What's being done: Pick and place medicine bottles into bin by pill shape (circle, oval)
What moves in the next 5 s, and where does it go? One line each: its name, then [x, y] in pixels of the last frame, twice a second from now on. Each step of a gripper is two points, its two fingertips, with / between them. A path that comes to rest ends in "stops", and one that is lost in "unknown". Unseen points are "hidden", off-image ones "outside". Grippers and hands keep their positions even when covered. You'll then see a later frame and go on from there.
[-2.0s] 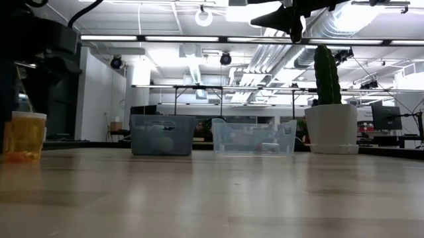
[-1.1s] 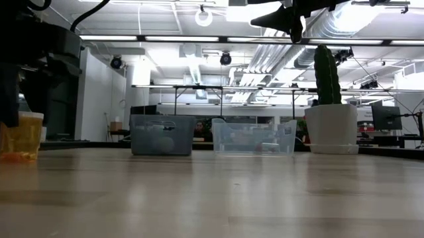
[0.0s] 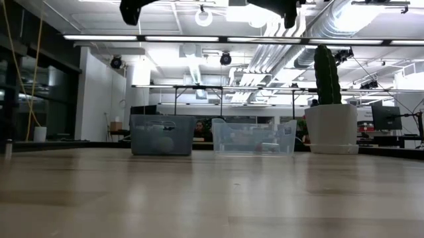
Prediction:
amber medicine bottle: hidden [182, 1] [217, 61] [219, 92] [222, 122] [223, 135] [223, 139] stops
robot's left gripper: outside [178, 2]/outside [215, 56]/[220, 52] [221, 109]/[226, 111] [220, 118]/[225, 120] [219, 117]/[226, 120] [215, 50]/[224, 38] outside outside [159, 3]/outside [5, 24]/outside
robot's right gripper: outside outside outside outside outside outside outside outside outside outside/[248, 6] outside/[249, 13]

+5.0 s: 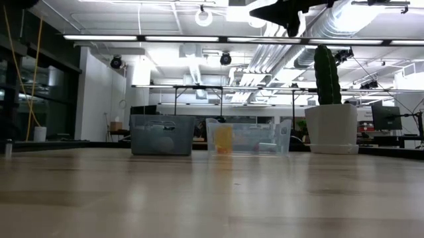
amber medicine bottle: hidden hidden hidden hidden [48, 36] hidden [172, 3] [173, 4] [189, 29] [223, 86] [227, 115]
robot's left gripper: [5, 24]/outside outside outside outside outside outside [166, 5]/outside [167, 7]/outside [181, 30]/[185, 14] [222, 80]/[228, 79] [218, 114]/[224, 115]
robot's right gripper: outside/[249, 13] outside/[249, 15] outside/[249, 16] outside/[250, 18] outside/[250, 18] outside/[248, 11] outside/[247, 4] stops

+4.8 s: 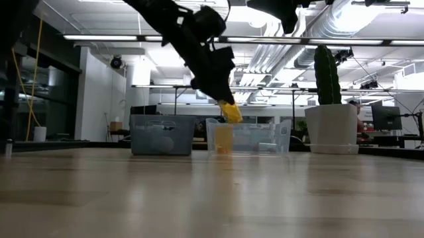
amber medicine bottle: [229, 110] [224, 123] [229, 144] stops
robot's left gripper: [225, 103]/[231, 103] [220, 115]/[226, 116] [217, 107]/[226, 107] [208, 15]/outside outside outside outside outside [115, 5]/outside outside outside
robot's right gripper: outside/[247, 4] outside/[248, 5] outside/[248, 5] outside/[247, 3] outside/[247, 2] outside/[247, 2] outside/[247, 2] outside/[247, 2] outside/[248, 4] outside/[249, 13] outside/[249, 15]

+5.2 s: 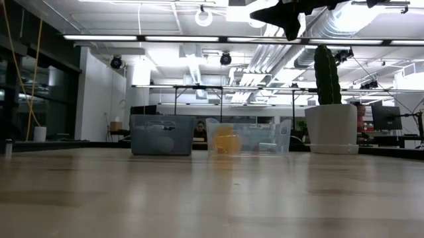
clear medicine bottle: hidden hidden hidden hidden hidden hidden hidden [174, 0] [174, 0] [177, 37] [177, 105]
robot's left gripper: outside outside outside outside outside [11, 39]/outside outside outside outside [175, 42]/[178, 38] [178, 105]/[182, 104]
robot's right gripper: outside/[249, 15] outside/[249, 16] outside/[249, 16] outside/[249, 16] outside/[250, 17] outside/[250, 17] outside/[247, 2] outside stops

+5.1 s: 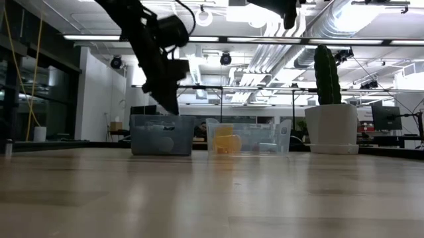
clear medicine bottle: [177, 119] [172, 129] [169, 138] [168, 143] stops
robot's left gripper: [173, 113]/[176, 113] [168, 129]/[170, 131] [169, 122]/[174, 124] [186, 31]/[192, 18] [170, 6]/outside [170, 4]/outside outside outside outside outside outside
robot's right gripper: outside outside outside outside/[247, 1] outside/[247, 1] outside/[247, 1] outside/[247, 3] outside/[248, 11] outside/[249, 15] stops

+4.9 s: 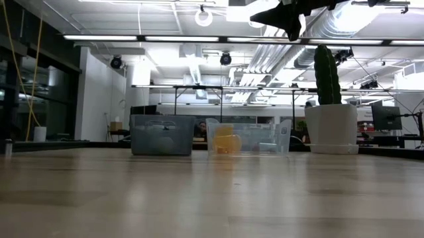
amber medicine bottle: hidden hidden [11, 23] [134, 1] [151, 0] [162, 7] [209, 53] [242, 98] [242, 116] [253, 139] [251, 140]
robot's left gripper: outside outside [1, 12]/outside outside outside [153, 8]/outside [208, 49]/[214, 37] [240, 103]/[248, 101] [237, 110]/[245, 112] [236, 99]/[245, 99] [203, 13]/[210, 1]
robot's right gripper: outside/[250, 18] outside/[250, 18] outside/[250, 18] outside/[250, 18] outside/[250, 17] outside/[249, 13] outside stops

